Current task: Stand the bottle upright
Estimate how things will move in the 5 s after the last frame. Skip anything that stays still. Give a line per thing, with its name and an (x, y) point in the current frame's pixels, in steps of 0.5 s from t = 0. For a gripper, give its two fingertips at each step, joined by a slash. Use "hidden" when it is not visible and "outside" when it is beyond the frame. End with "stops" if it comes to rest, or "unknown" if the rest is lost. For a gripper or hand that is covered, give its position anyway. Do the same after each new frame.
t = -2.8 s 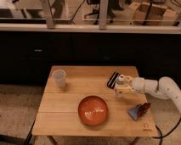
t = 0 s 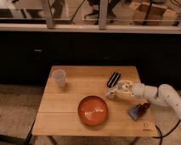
clear plastic bottle with white cap: (117, 91) (117, 92) (117, 93) (117, 92) (118, 90) (119, 89) (120, 89) (121, 89) (121, 89) (122, 91) (122, 92)
robot's right gripper: (116, 91)/(118, 84) (118, 89)/(119, 86) (118, 89)/(119, 87) (118, 88)/(118, 87) (117, 86)/(118, 84) (116, 84)/(117, 82) (116, 84)/(116, 83) (117, 85)/(117, 84) (118, 86)/(118, 84) (119, 88)/(118, 86) (119, 93)/(118, 84)

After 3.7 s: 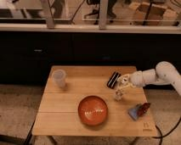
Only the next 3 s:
clear plastic bottle with white cap: (121, 89) (122, 90) (122, 91) (122, 92) stops
robot's right gripper: (118, 86)/(118, 84) (118, 87)/(118, 85) (118, 89)/(118, 86) (120, 95)/(118, 82) (121, 98)/(118, 80) (121, 98)/(118, 80) (121, 97)/(119, 79)

